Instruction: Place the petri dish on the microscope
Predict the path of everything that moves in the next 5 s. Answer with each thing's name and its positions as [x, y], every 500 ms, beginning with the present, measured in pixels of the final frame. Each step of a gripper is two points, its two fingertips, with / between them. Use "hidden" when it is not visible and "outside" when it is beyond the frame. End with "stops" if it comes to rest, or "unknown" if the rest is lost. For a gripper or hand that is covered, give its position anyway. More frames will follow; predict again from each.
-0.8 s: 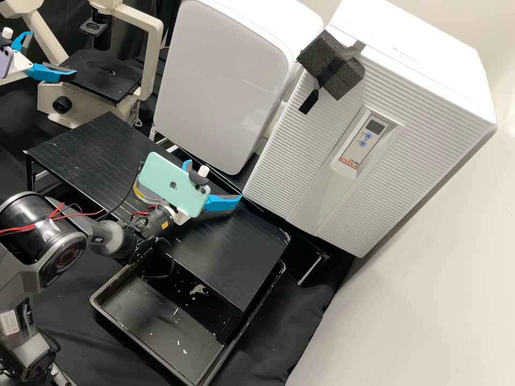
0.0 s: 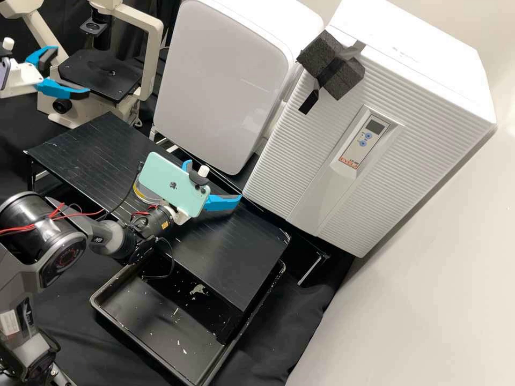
left gripper: [58, 47]/[90, 91] [105, 100]/[109, 150] [139, 138]/[126, 190] [154, 155]/[141, 202] [160, 162]/[146, 209] [161, 163]/[147, 210] [162, 164]/[149, 208] [164, 168]/[152, 204] stops

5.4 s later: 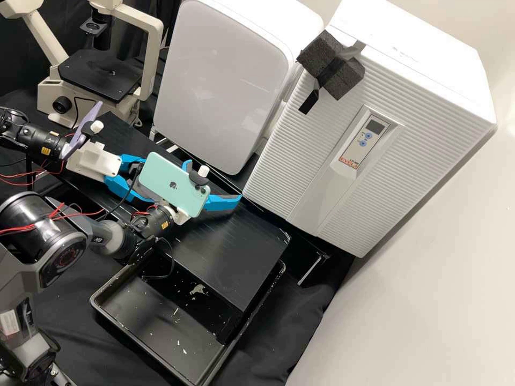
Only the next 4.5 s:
clear petri dish: [153, 186] [128, 141] [103, 96] [92, 75] [91, 70] [95, 64] stops
left gripper: [163, 172]/[153, 203] [132, 126]/[133, 154] [101, 80]/[114, 105] [85, 58]/[106, 83] [82, 53]/[106, 79] [86, 48]/[111, 72] [87, 49]/[113, 73] [87, 49]/[113, 76] [73, 47]/[105, 77] [39, 41]/[82, 76]

